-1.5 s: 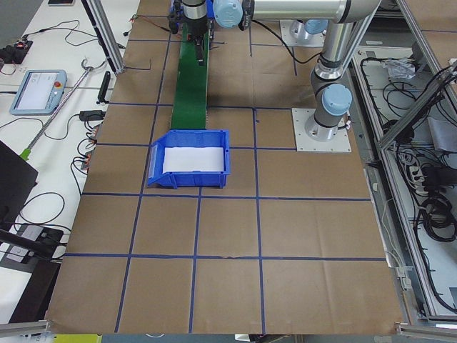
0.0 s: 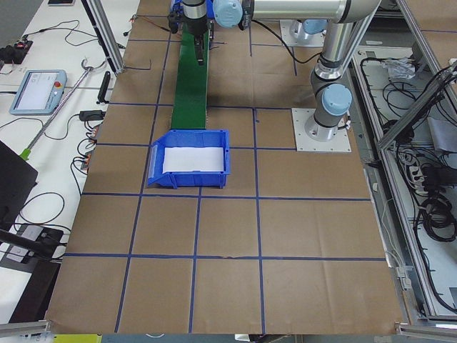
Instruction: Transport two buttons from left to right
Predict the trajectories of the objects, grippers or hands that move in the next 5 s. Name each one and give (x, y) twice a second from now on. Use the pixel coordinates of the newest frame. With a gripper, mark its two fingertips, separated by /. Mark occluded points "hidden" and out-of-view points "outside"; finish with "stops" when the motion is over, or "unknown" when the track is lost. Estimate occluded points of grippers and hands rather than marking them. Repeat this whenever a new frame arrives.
robot's right gripper: (190, 11)/(191, 7) outside outside outside (192, 4)/(192, 0) (192, 3)/outside outside outside outside outside outside

